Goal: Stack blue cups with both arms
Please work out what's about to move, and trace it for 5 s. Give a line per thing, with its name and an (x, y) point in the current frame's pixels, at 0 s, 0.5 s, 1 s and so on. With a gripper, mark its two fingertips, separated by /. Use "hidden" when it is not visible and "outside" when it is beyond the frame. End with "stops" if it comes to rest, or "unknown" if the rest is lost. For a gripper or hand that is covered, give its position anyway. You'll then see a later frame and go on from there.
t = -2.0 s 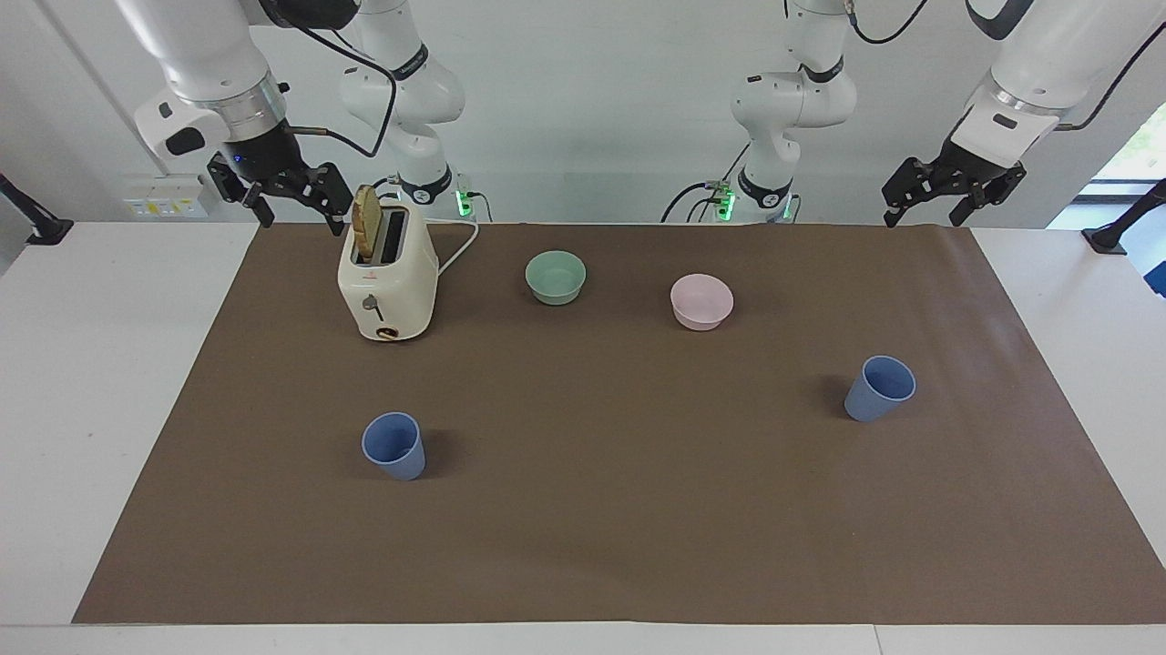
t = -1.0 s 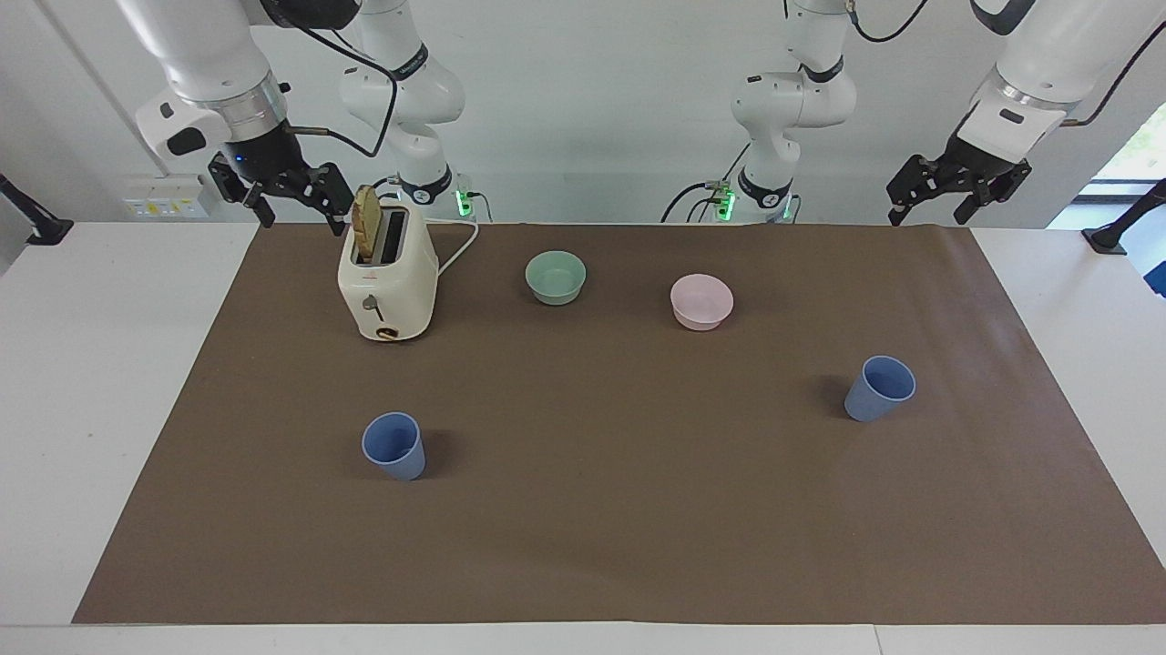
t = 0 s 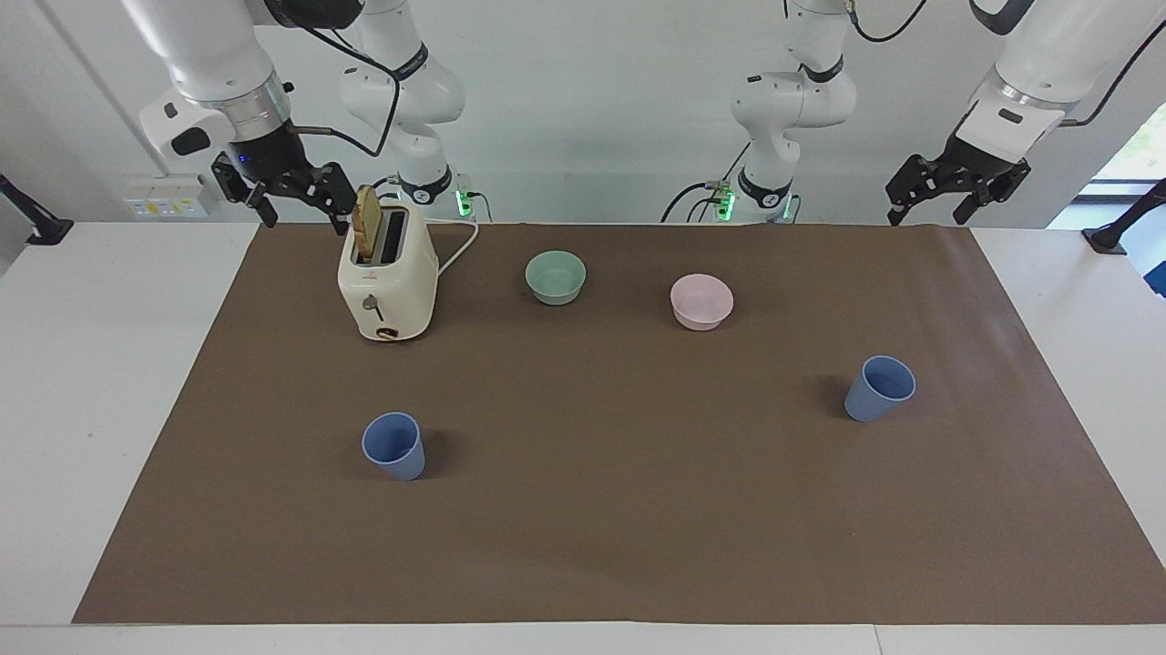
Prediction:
robot's left gripper: (897, 221)/(958, 219) (897, 221)/(957, 219) (897, 221)/(957, 219) (897, 221)/(957, 219) (897, 221)/(957, 219) (896, 221)/(957, 219) (896, 221)/(956, 219) (896, 221)/(956, 219) (895, 221)/(956, 219) (895, 221)/(956, 220) (893, 245)/(951, 243)

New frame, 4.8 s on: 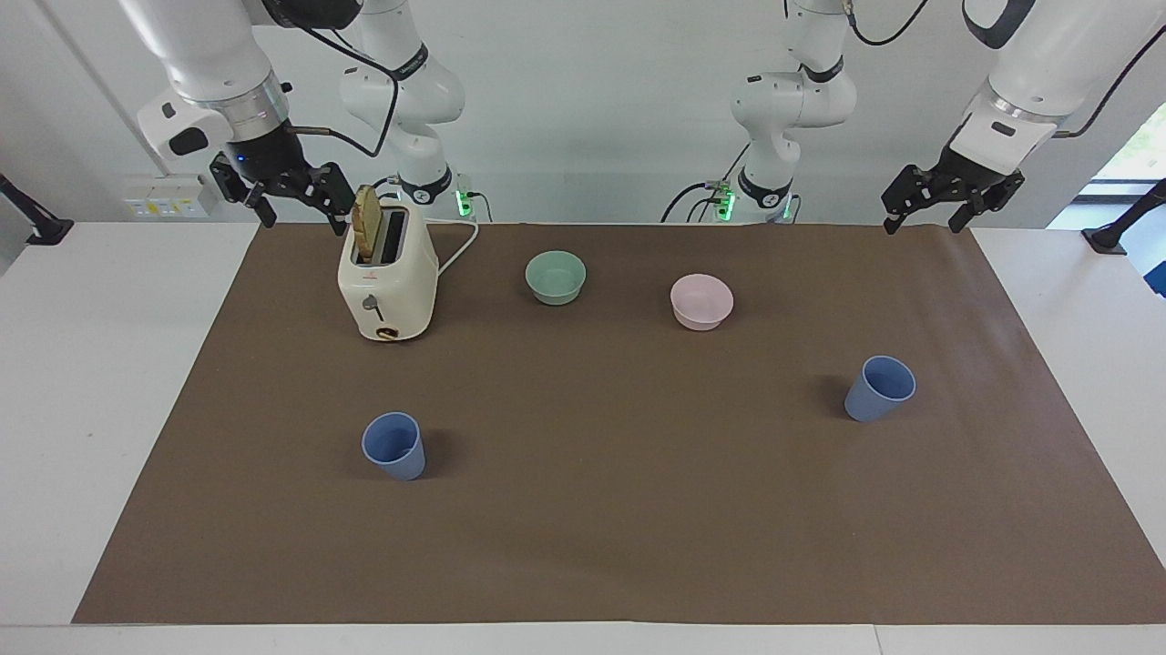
blue cup: (880, 388) (880, 388) (880, 388) (880, 388) (879, 385) (872, 380) (843, 377) (738, 374) (672, 381) (639, 386) (629, 388)
robot's left gripper: (893, 228)/(953, 227) (901, 276)/(955, 271) (902, 335)/(950, 326) (886, 369)/(930, 360) (880, 373)/(903, 367) (899, 374)/(901, 373) (862, 369)/(864, 368) (754, 359)/(757, 358) (678, 377)/(681, 376) (654, 377)/(657, 377) (640, 381)/(652, 378)

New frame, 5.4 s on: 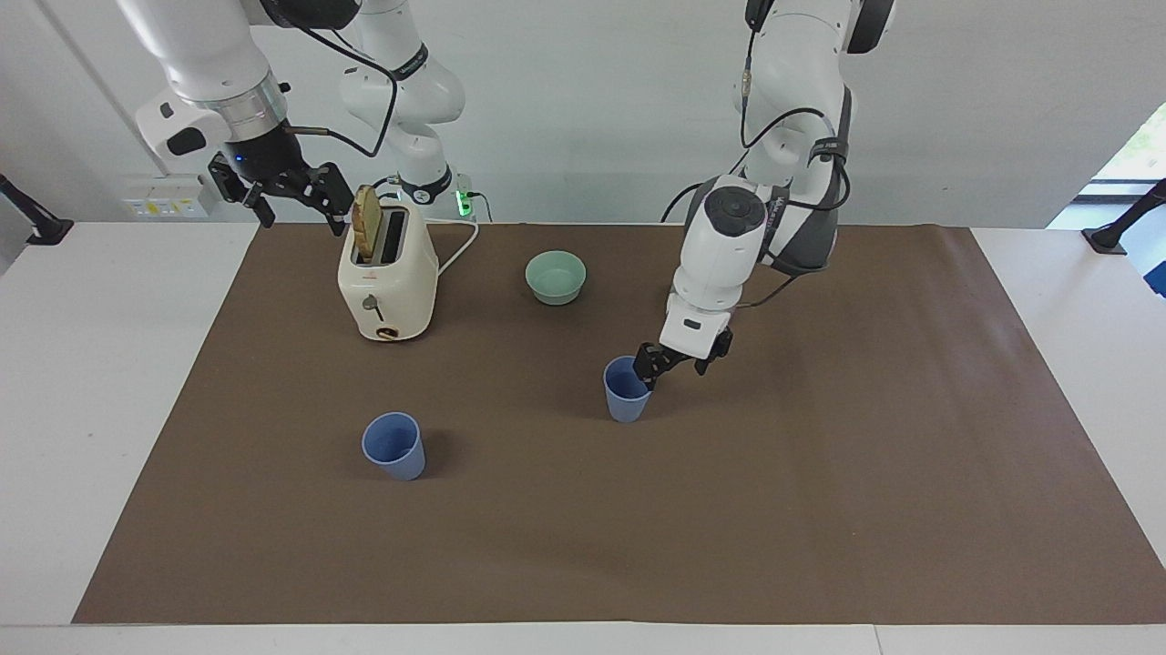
blue cup: (394, 446) (394, 446) (394, 446) (394, 446) (394, 446) (394, 446) (394, 446) (394, 446) (392, 447) (460, 399) (559, 353)
robot's left gripper: (652, 385)/(697, 371) (767, 354)/(818, 341) (857, 321)/(911, 314) (895, 293)/(952, 294) (908, 251)/(969, 253) (898, 218)/(962, 223) stops
robot's right gripper: (272, 223)/(338, 230) (272, 223)/(337, 230) (272, 223)/(337, 231) (271, 227)/(337, 234) (278, 294)/(343, 300) (304, 398)/(364, 402) (328, 439)/(381, 441) (361, 451)/(378, 452) (365, 448)/(368, 448) (417, 400)/(421, 400) (533, 345)/(536, 345)

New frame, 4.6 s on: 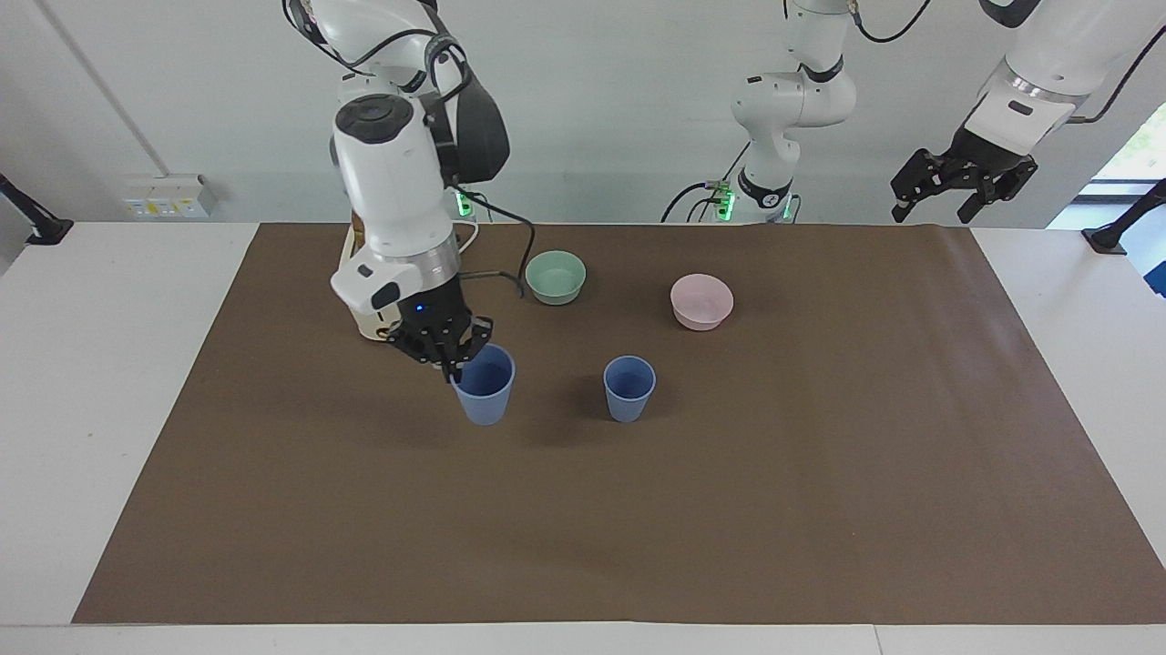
blue cup: (483, 384) (580, 347) (627, 340) (633, 354) (632, 364) (629, 370) stops
robot's right gripper: (451, 380)/(454, 380) (549, 339)/(553, 339) (601, 336)/(604, 336) (608, 351)/(611, 351) (608, 362)/(610, 362) (602, 366)/(605, 366) (604, 368)/(607, 368) (594, 369)/(617, 366) (466, 306)/(526, 310) (329, 224)/(395, 231) (312, 212)/(378, 217)

